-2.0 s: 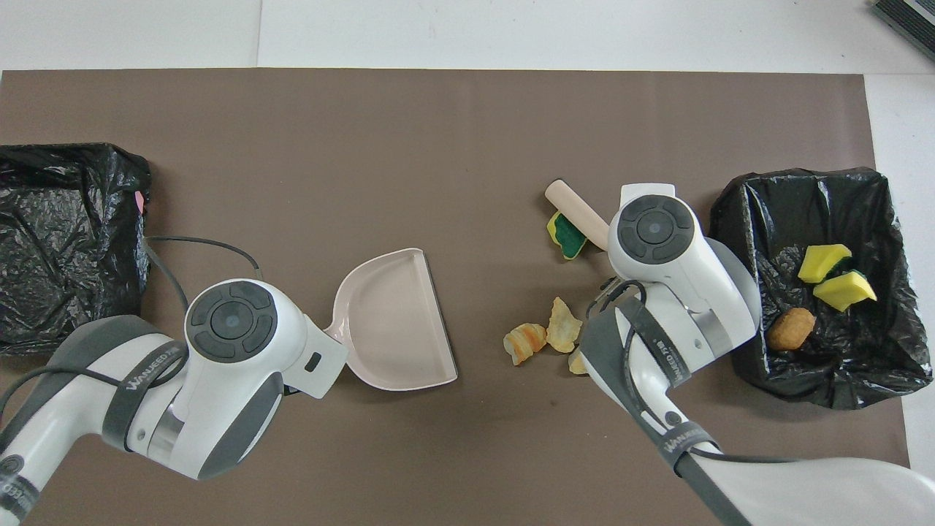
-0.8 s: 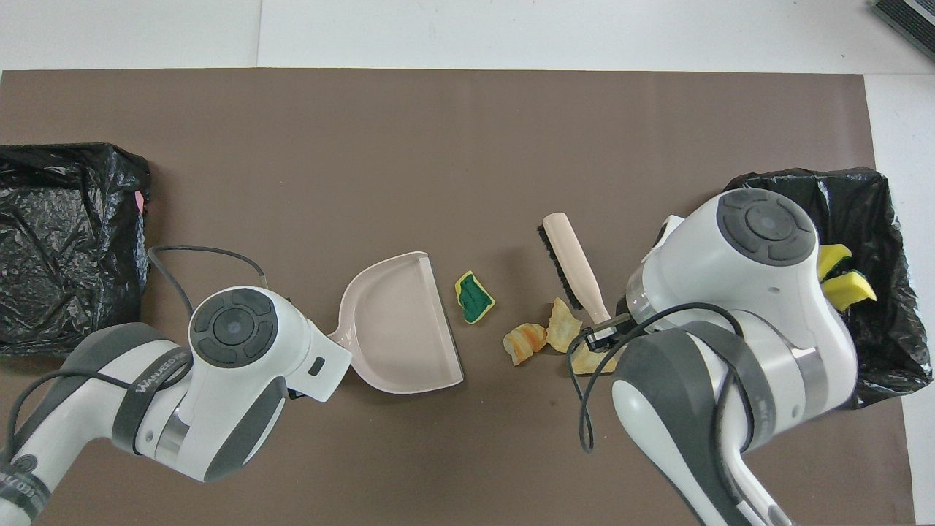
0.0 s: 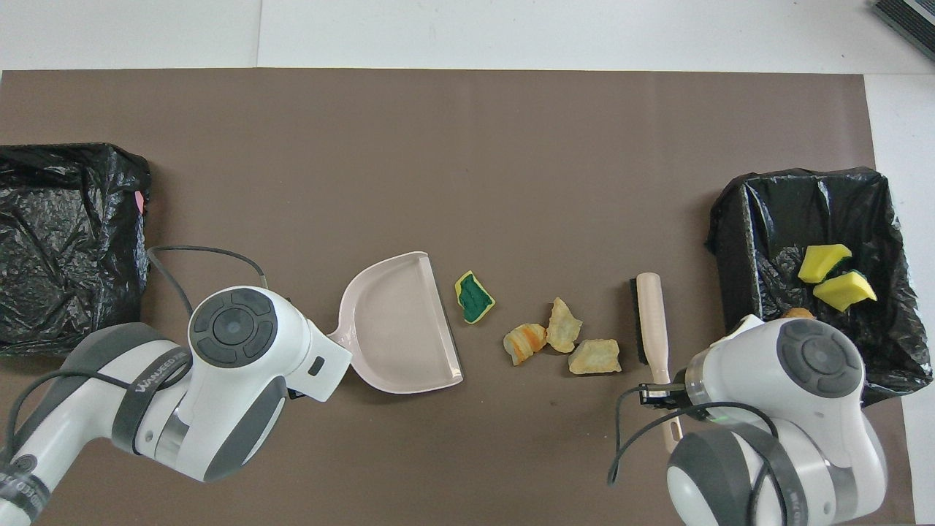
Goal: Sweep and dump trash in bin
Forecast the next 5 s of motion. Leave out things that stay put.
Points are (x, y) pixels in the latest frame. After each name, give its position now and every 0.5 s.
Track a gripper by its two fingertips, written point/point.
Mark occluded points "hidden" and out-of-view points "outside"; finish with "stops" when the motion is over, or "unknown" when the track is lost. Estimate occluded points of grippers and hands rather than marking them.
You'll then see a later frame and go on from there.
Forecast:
pink dustpan: (384, 324) (384, 324) (384, 324) (384, 324) (383, 324) (383, 324) (384, 313) (381, 299) (368, 269) (328, 224) (227, 175)
beige hand brush: (659, 362) (660, 372) (635, 377) (571, 370) (499, 359) (447, 368) (486, 356) (531, 346) (547, 348) (535, 361) (484, 392)
green and yellow sponge piece: (473, 297) (473, 297) (473, 297) (453, 289) (429, 280) (391, 294) (380, 291) (376, 278) (358, 251) (312, 208) (204, 160)
orange striped croissant piece: (524, 342) (524, 342) (524, 342) (483, 340) (432, 338) (374, 336) (364, 330) (363, 318) (347, 292) (306, 252) (207, 208)
pointed pastry piece: (562, 326) (562, 326) (562, 326) (515, 318) (456, 308) (402, 329) (394, 323) (393, 307) (379, 277) (338, 230) (237, 177)
pale oblong pastry piece: (595, 357) (595, 357) (595, 357) (537, 354) (471, 351) (421, 362) (422, 352) (437, 330) (429, 295) (391, 241) (289, 175)
robot's left gripper: (303, 358)/(298, 340) (303, 358)/(298, 340) (303, 358)/(298, 340) (302, 358)/(298, 340) (301, 358)/(297, 339) (301, 358)/(296, 339) (304, 353)/(298, 335) (302, 343)/(295, 326) (299, 336)/(291, 320) (256, 292)/(245, 276) (165, 257)/(150, 244)
robot's right gripper: (672, 401)/(656, 400) (670, 411)/(654, 410) (644, 415)/(628, 414) (595, 406)/(580, 403) (510, 390)/(495, 390) (452, 407)/(437, 410) (501, 404)/(485, 407) (555, 390)/(538, 394) (573, 396)/(556, 400) (568, 403)/(550, 406) (486, 444)/(468, 445)

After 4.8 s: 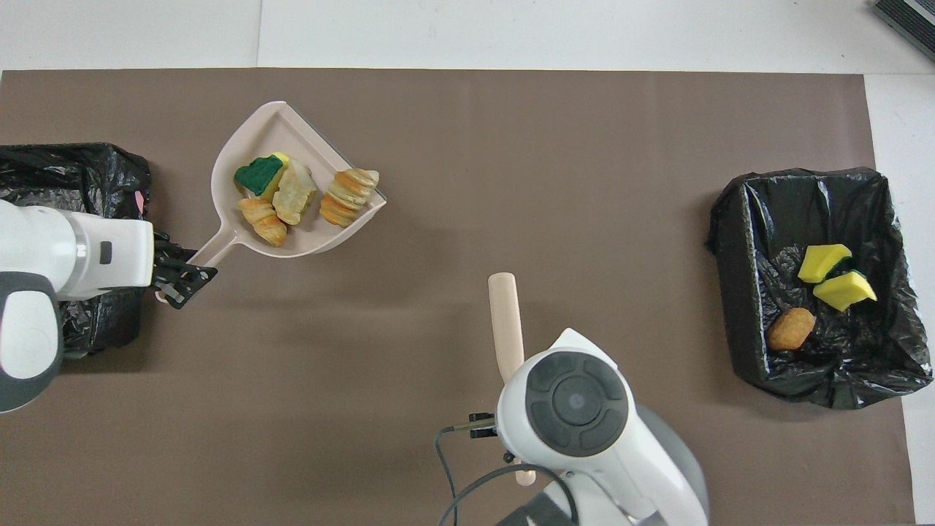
pink dustpan: (285, 187) (137, 155) (57, 166) (8, 198) (7, 243) (15, 274) (14, 295) (11, 309) (10, 293) (10, 270) (15, 240)
beige hand brush: (513, 377) (440, 416) (423, 437) (411, 453) stops
green and yellow sponge piece: (263, 174) (114, 138) hidden hidden hidden hidden hidden hidden (6, 215) (27, 196) (47, 180)
orange striped croissant piece: (263, 221) (120, 189) hidden hidden hidden hidden hidden (3, 269) (39, 264) (44, 263) (50, 262)
pointed pastry piece: (294, 193) (149, 151) hidden hidden hidden hidden hidden (32, 251) (52, 239) (62, 233) (70, 228)
pale oblong pastry piece: (349, 196) (196, 144) (76, 151) hidden hidden (9, 292) (6, 305) (45, 294) (76, 279) (79, 275) (82, 272)
robot's left gripper: (207, 270)/(194, 256) (65, 254)/(50, 241) outside outside outside outside outside outside outside outside outside
robot's right gripper: (527, 422)/(509, 423) (447, 458)/(431, 459) (431, 478)/(415, 480) (416, 506)/(400, 507) (425, 508)/(389, 508) (475, 464)/(409, 471) (588, 375)/(520, 393) (724, 303)/(656, 318) (824, 268)/(752, 274) (914, 264)/(835, 261) outside/(854, 256)

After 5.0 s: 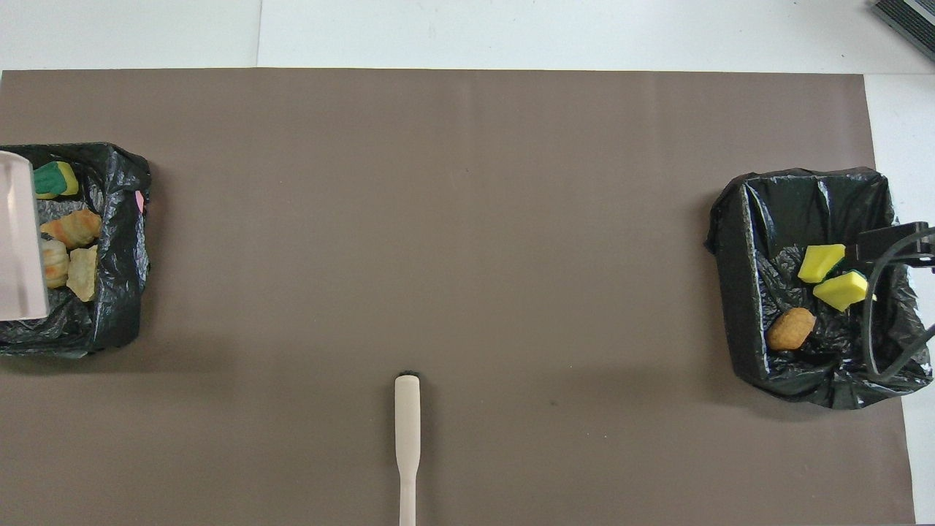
pink dustpan: (17, 237) (79, 177) (221, 151) (343, 171) (413, 193) (409, 212) (403, 219) stops
robot's left gripper: outside outside (142, 241)/(120, 226) (314, 244)/(293, 238) (394, 268)/(376, 263) (407, 278)/(389, 278) (408, 283)/(390, 284) (409, 284)/(390, 284) (426, 280)/(372, 282) (365, 246)/(304, 254) (212, 244)/(134, 246)

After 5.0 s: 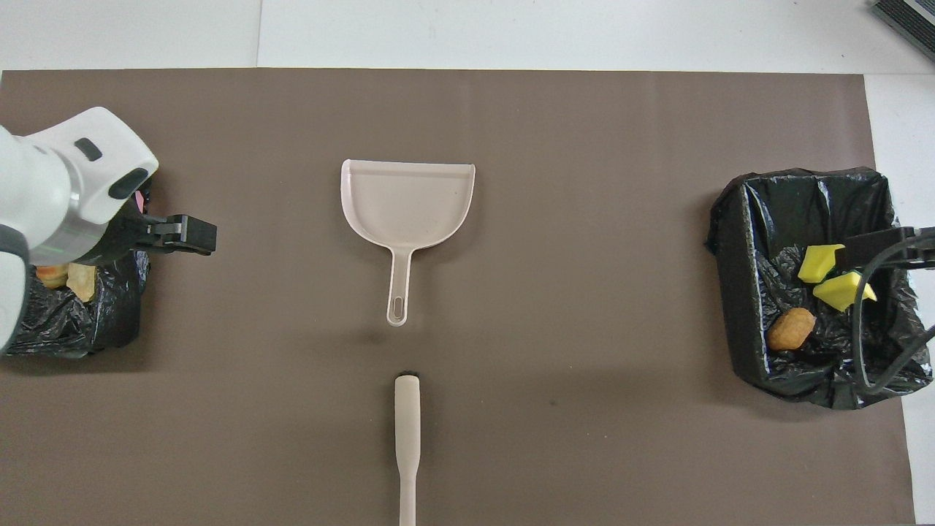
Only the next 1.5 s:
robot's left gripper: (206, 244)/(128, 245) (121, 257)/(38, 254) (119, 251)/(39, 251) (102, 244)/(19, 243)

